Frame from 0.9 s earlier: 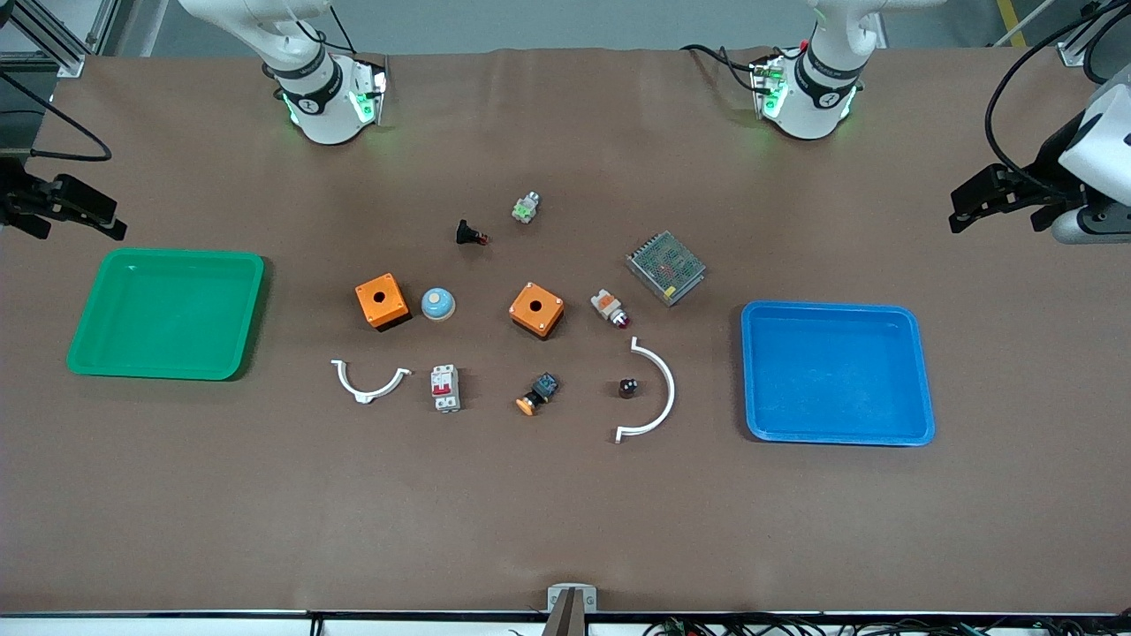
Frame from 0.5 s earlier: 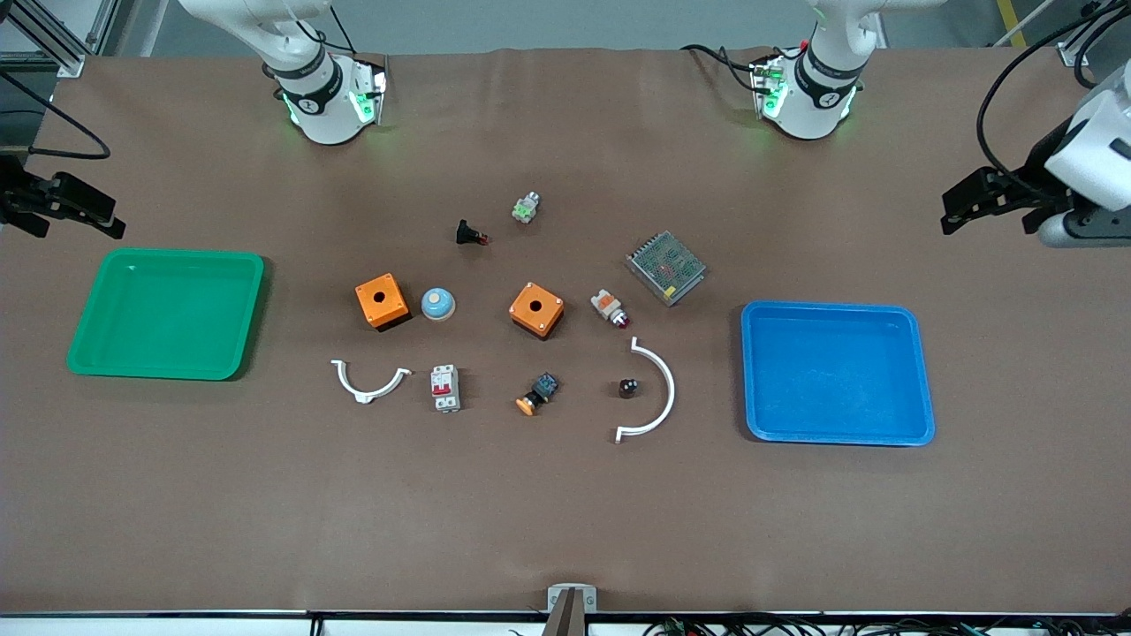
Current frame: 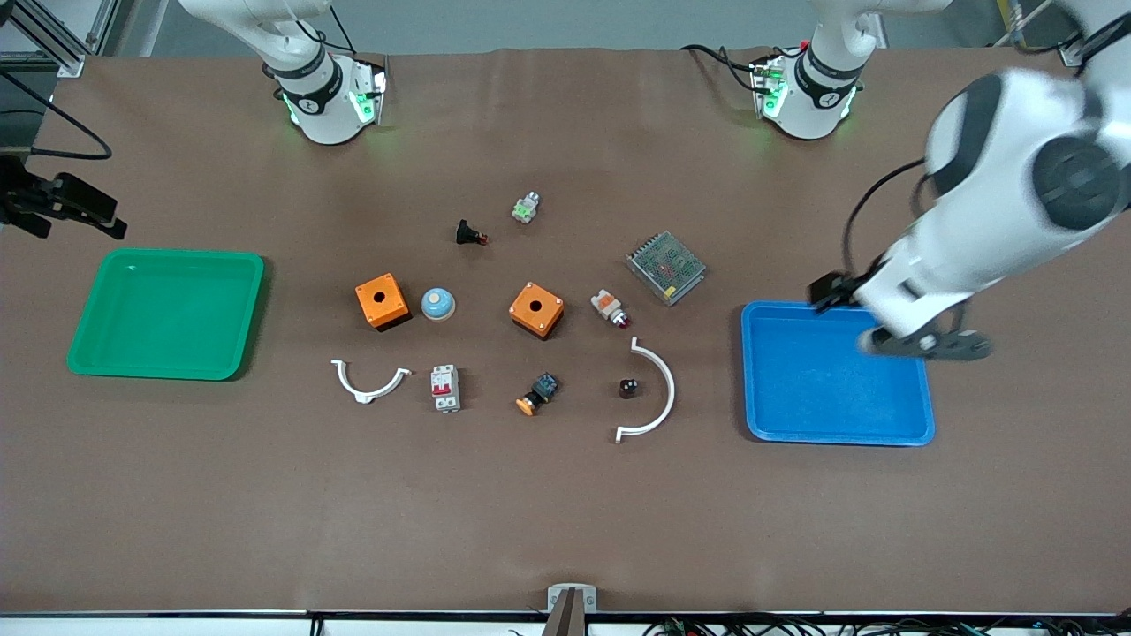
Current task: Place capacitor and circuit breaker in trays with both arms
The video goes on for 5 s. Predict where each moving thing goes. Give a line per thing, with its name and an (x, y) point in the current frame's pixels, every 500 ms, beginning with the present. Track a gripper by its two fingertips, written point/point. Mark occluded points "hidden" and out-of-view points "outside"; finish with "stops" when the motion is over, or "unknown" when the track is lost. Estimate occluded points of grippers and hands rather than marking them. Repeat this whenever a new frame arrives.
small black capacitor: (627, 387) (627, 387) hidden hidden hidden hidden hidden (816, 401) (825, 381) (831, 376) (834, 375)
white and red circuit breaker: (445, 387) (445, 387) (445, 387) (445, 387) (445, 387) (445, 387) (444, 388) (444, 389) (442, 402) (342, 378) (249, 347)
robot's left gripper: (820, 308)/(885, 312) (667, 382)/(721, 373) (617, 398)/(662, 384) (616, 395)/(648, 385) (615, 392)/(643, 383) (618, 394)/(634, 389) (698, 427)/(715, 420) (811, 403)/(828, 397) (822, 381)/(839, 376) (846, 391)/(894, 377) (929, 323)/(992, 309)
robot's right gripper: (51, 232)/(122, 233) (221, 307)/(283, 296) (379, 332)/(434, 325) (390, 371)/(442, 369) (416, 377)/(466, 375) (414, 382)/(463, 380) (422, 381)/(467, 379) (426, 381)/(464, 379) (434, 394)/(455, 394) (325, 385)/(348, 386) (235, 340)/(256, 339)

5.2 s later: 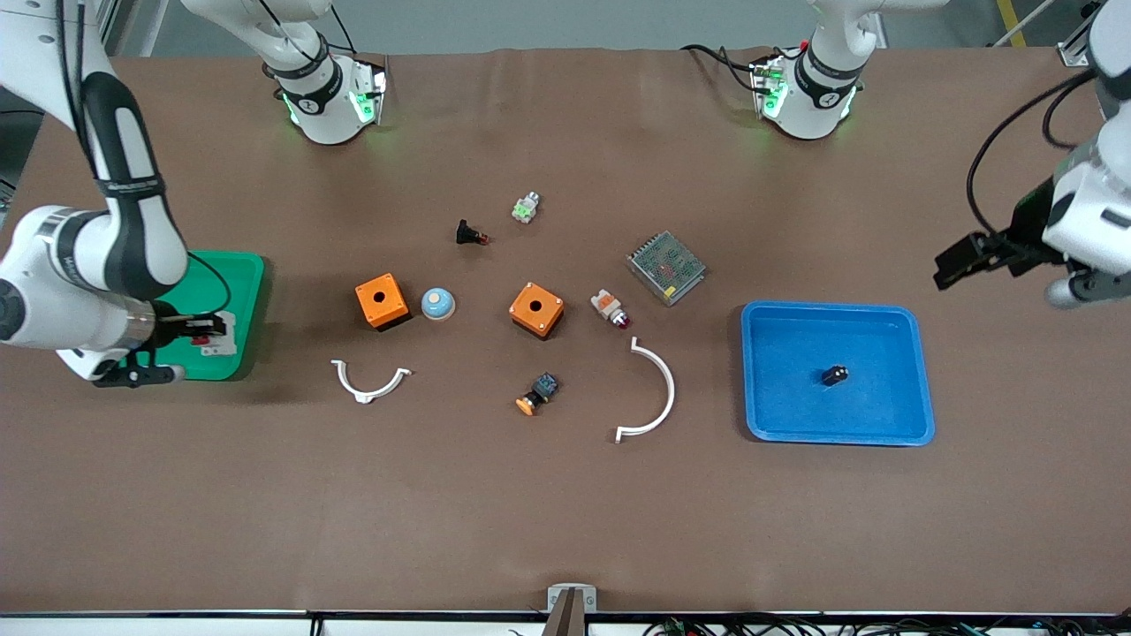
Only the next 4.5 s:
white and red circuit breaker: (217, 334) (208, 327) (199, 320) stops
robot's left gripper: (941, 285)/(1008, 273) (950, 232)/(1023, 225) (939, 227)/(1013, 221) (945, 210)/(1020, 203) (943, 211)/(1018, 204) (942, 208)/(1016, 202) (940, 208)/(1015, 201) (932, 207)/(1007, 201) (937, 207)/(1012, 201) (961, 207)/(1037, 201)
robot's right gripper: (203, 331)/(223, 330) (182, 324)/(202, 322) (175, 318)/(194, 316) (176, 313)/(198, 312) (138, 327)/(187, 322) (138, 322)/(202, 319) (69, 283)/(142, 280) stops

